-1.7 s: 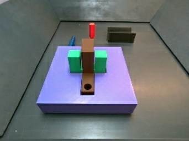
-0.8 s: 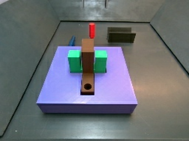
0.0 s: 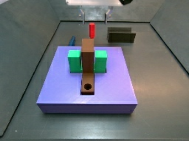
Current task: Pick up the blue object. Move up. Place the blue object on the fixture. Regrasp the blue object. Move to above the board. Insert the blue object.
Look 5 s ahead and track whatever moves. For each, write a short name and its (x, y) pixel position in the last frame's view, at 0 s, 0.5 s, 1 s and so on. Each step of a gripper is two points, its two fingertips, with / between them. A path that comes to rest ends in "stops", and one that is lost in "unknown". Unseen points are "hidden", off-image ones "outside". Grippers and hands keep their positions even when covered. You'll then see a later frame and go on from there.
gripper: (105, 24)/(84, 24) (103, 27)/(83, 27) (99, 28)/(78, 28) (91, 36)/(70, 35) (84, 39)/(64, 39) (83, 41)/(63, 41) (83, 44)/(63, 44) (82, 45)/(63, 45) (82, 46)/(62, 45) (81, 47)/(62, 46) (80, 48)/(62, 47)

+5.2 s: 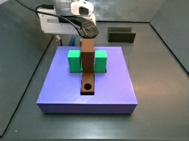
blue hexagonal peg: (72, 42) (72, 42) (72, 42) (72, 42) (72, 41) (71, 40) (70, 34) (70, 24) (79, 16) (89, 9) (97, 8)
gripper: (80, 48)/(62, 47) (80, 49)/(61, 48) (76, 49)/(65, 49) (75, 48)/(67, 48) (76, 47)/(68, 47) (75, 48)/(66, 48) (73, 37)/(64, 37) (75, 27)/(66, 27) (85, 12)/(75, 13) (94, 10)/(84, 10) (102, 8)/(92, 9)

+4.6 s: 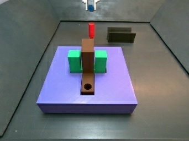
blue hexagonal peg: (91, 8) (99, 8) (107, 8) (114, 11) (119, 19) (122, 26) (123, 28) (124, 29) stops
gripper: (96, 10)/(86, 10) (104, 8)/(94, 9) (112, 8)/(102, 8) (119, 11)/(109, 11) (125, 20)/(115, 20) (127, 26)/(118, 26) (127, 28)/(118, 29) (129, 30)/(120, 31) (129, 31)/(120, 31) (129, 30)/(120, 31) (135, 27)/(115, 28)

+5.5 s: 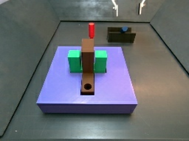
gripper: (139, 13)/(118, 15) (141, 11)/(119, 13) (139, 10)/(118, 12) (137, 8)/(116, 10) (139, 6)/(117, 9) (139, 10)/(118, 14) (139, 15)/(119, 20) (139, 21)/(120, 26) (137, 25)/(118, 30) (136, 28)/(117, 32) (135, 29)/(116, 32)

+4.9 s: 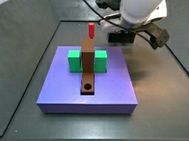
blue hexagonal peg: (123, 31) hidden hidden (124, 30) (125, 30) hidden hidden hidden hidden hidden (87, 1)
gripper: (135, 29)/(116, 32) (130, 30)/(121, 32) (130, 30)/(121, 32) (131, 30)/(122, 31) (132, 29)/(123, 31) outside outside outside outside outside outside

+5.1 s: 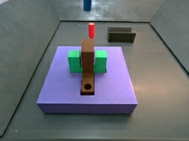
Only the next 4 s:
blue hexagonal peg: (87, 1) (87, 16) (85, 37) (85, 61) (85, 67) (85, 70) (89, 74) (89, 77) (89, 78)
gripper: outside outside (95, 26)/(73, 26) (94, 58)/(74, 57) (95, 59)/(76, 59) (95, 64)/(76, 64) (99, 68)/(80, 68) (98, 73)/(81, 73) (97, 75)/(80, 75)

